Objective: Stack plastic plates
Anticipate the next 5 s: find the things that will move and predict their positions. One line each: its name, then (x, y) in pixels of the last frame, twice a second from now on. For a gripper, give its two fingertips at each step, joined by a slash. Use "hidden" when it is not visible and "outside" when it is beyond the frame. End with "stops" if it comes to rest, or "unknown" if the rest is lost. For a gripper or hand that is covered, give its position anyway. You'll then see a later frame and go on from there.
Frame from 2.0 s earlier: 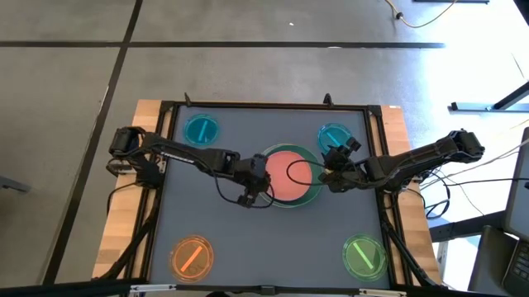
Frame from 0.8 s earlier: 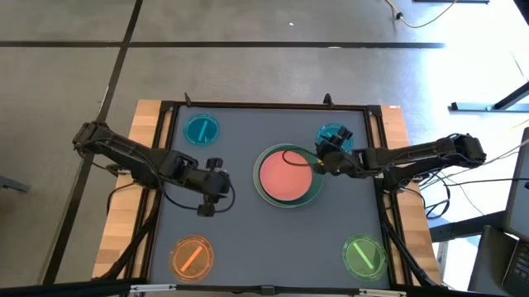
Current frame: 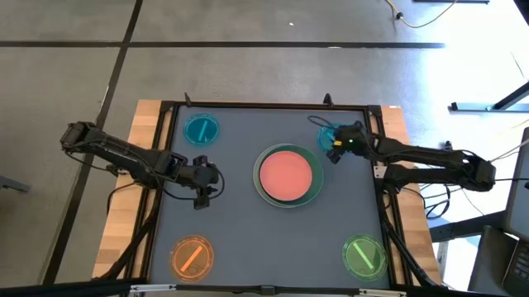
translucent blue plate: (335, 139) (335, 139) (335, 139) (334, 139) (331, 137) (325, 134) (320, 131) (309, 133) (295, 141) (285, 162) (282, 170)
robot's left gripper: (217, 184)/(217, 190) (220, 179)/(221, 186) (220, 178)/(221, 185) (221, 176)/(222, 183) (221, 176)/(222, 183) (221, 175)/(222, 181) (225, 174)/(226, 181) (225, 174)/(226, 181) (226, 174)/(227, 180) (226, 173)/(227, 180) (229, 168)/(230, 175)
robot's right gripper: (330, 140)/(335, 135) (326, 148)/(330, 143) (326, 153)/(330, 149) (326, 156)/(330, 151) (326, 154)/(328, 151) (327, 146)/(327, 146) (317, 138)/(317, 138) (307, 141)/(307, 141) (293, 155)/(294, 155) (291, 181)/(291, 181) (286, 181)/(286, 181)

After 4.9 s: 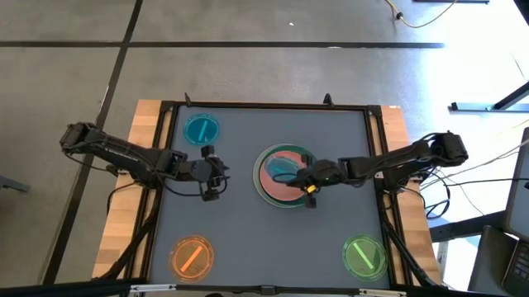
translucent blue plate: (201, 130) (201, 130) (201, 130) (202, 129) (205, 129) (208, 128) (221, 129) (249, 137) (270, 159) (274, 164) (279, 169)
robot's left gripper: (229, 170)/(230, 177) (227, 162)/(229, 169) (215, 148)/(218, 153) (208, 142)/(212, 147) (207, 139)/(210, 144) (209, 142)/(209, 142) (227, 141)/(227, 142) (248, 152)/(248, 153) (264, 172)/(264, 172) (274, 179)/(274, 179) (274, 183)/(274, 183)
robot's right gripper: (287, 184)/(287, 184) (285, 184)/(285, 177) (284, 184)/(284, 175) (283, 177)/(283, 167) (282, 172)/(283, 162) (282, 172)/(283, 162) (281, 168)/(282, 158) (281, 179)/(281, 168) (301, 212)/(299, 200) (301, 206)/(300, 195) (301, 207)/(300, 196)

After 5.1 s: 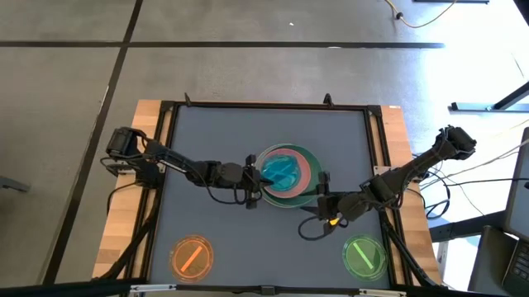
translucent orange plate: (191, 258) (191, 258) (191, 258) (191, 258) (191, 258) (192, 258) (196, 257) (218, 237) (263, 192) (269, 185) (275, 178)
robot's left gripper: (273, 183)/(273, 183) (271, 183)/(271, 190) (245, 193)/(243, 201) (211, 224)/(209, 231) (203, 232)/(201, 239) (197, 238)/(196, 244) (200, 237)/(200, 237) (217, 217)/(217, 217) (253, 173)/(253, 173) (269, 153)/(269, 153) (271, 154)/(271, 155)

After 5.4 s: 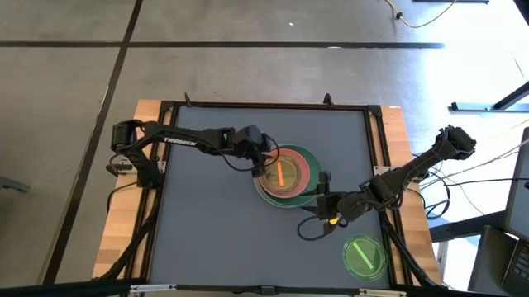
translucent green plate: (365, 257) (365, 257) (365, 257) (365, 257) (365, 257) (365, 257) (364, 256) (358, 252) (330, 234) (299, 211) (282, 174)
robot's left gripper: (270, 152)/(271, 157) (268, 159)/(268, 166) (255, 177)/(254, 184) (249, 187)/(248, 194) stops
robot's right gripper: (302, 207)/(301, 195) (302, 206)/(302, 195) (307, 211)/(307, 200) (338, 228)/(340, 219) (357, 236)/(359, 227) (363, 240)/(364, 231) (363, 236)/(363, 235) (360, 234)/(360, 234) (338, 219)/(338, 219) (313, 199)/(313, 199) (297, 158)/(297, 158)

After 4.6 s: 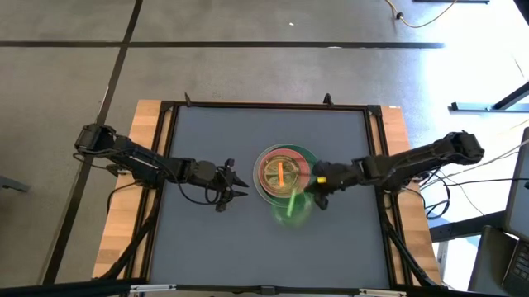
translucent green plate: (292, 205) (279, 166) (279, 167) (282, 171) (284, 174) stops
robot's left gripper: (249, 188)/(248, 194) (249, 188)/(248, 194) (249, 188)/(248, 194) (249, 188)/(248, 194) (249, 188)/(248, 194) (249, 183)/(248, 190) (246, 168)/(246, 170) (246, 169)/(246, 169) (232, 167)/(232, 167) (222, 166)/(222, 166) (216, 162)/(216, 162)
robot's right gripper: (306, 192)/(306, 192) (296, 153)/(296, 153) (294, 156)/(294, 156) (298, 161)/(298, 161) (298, 163)/(300, 159) (302, 159)/(305, 151) (308, 156)/(310, 150) (322, 151)/(322, 151) (332, 153)/(332, 153) stops

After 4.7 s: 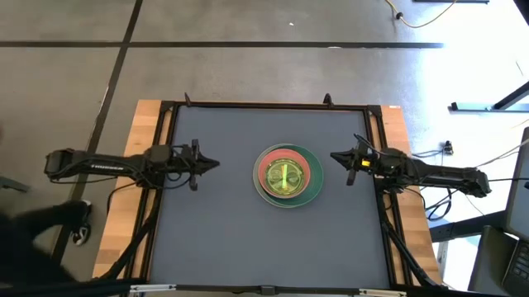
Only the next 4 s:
robot's left gripper: (220, 164)/(220, 164) (213, 161)/(213, 161) (209, 158)/(209, 158) stops

